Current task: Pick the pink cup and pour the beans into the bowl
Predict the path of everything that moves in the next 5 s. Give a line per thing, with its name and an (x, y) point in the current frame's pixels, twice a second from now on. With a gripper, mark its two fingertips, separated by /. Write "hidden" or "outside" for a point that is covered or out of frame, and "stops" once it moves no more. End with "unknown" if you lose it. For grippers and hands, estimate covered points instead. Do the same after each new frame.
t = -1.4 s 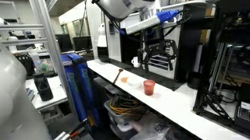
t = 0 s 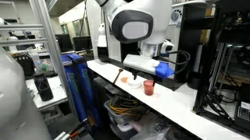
gripper: (153, 85)/(136, 80) (152, 88)/(135, 85) (153, 93)/(136, 89) (155, 95)/(138, 90) (153, 94)/(137, 89) (152, 87)/(136, 84) (155, 90)/(139, 88) (154, 93)/(138, 92) (157, 98)/(142, 97) (159, 96)/(145, 95) (158, 91)/(144, 91)

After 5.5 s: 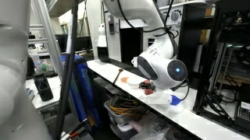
pink cup: (149, 87) (149, 87) (149, 87) (150, 87) (150, 86) (149, 84) (147, 80) (146, 78) stops
gripper: (156, 89)/(142, 89) (154, 90)/(141, 90) (155, 90)/(143, 90) (154, 89)/(144, 89) (154, 89)/(145, 89) (154, 85)/(145, 87) (152, 79)/(143, 82) (150, 78)/(142, 81) stops

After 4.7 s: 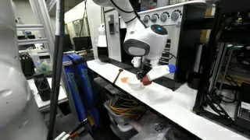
gripper: (150, 78)/(141, 82) (150, 78)/(141, 82) (150, 78)/(141, 82) (150, 78)/(141, 82) (150, 78)/(141, 82) (148, 80)/(140, 84) (147, 78)/(140, 83) (147, 76)/(141, 80) (146, 73)/(141, 78) (143, 72)/(139, 77) (145, 74)/(140, 79)

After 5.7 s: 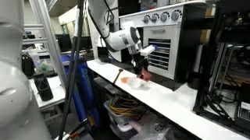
pink cup: (145, 75) (144, 73) (142, 72) (142, 73) (142, 73) (142, 73) (140, 72) (140, 73) (140, 73) (141, 73) (143, 72)
gripper: (147, 74)/(142, 78) (146, 71)/(142, 76) (144, 71)/(141, 75) (143, 72)/(140, 76) (144, 72)/(141, 76) (143, 72)/(141, 75) (141, 71)/(138, 74) (140, 72)/(138, 74) (141, 72)/(139, 74) (142, 72)/(140, 74) (143, 71)/(142, 73)

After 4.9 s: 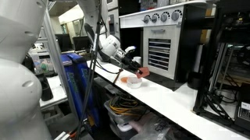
pink cup: (143, 72) (143, 71) (143, 70) (143, 69) (143, 68) (142, 67) (142, 66) (144, 69) (147, 71) stops
gripper: (143, 71)/(142, 73) (143, 70)/(142, 72) (144, 69)/(142, 71) (143, 68)/(142, 70) (143, 69)/(140, 72) (144, 65)/(141, 69) (145, 64)/(138, 68) (149, 68)/(140, 72) (153, 72)/(142, 75) (154, 71)/(142, 73) (155, 70)/(143, 72)

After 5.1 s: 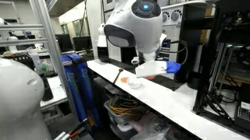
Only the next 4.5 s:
pink cup: (148, 71) (146, 76) (145, 82) (150, 80) (151, 80) (148, 82) (146, 84) (146, 86) stops
gripper: (155, 71)/(143, 73) (152, 73)/(141, 76) (151, 83)/(140, 85) (156, 81)/(146, 84) (156, 81)/(147, 84) (153, 83)/(144, 85) (150, 85)/(141, 87) (150, 87)/(141, 89) stops

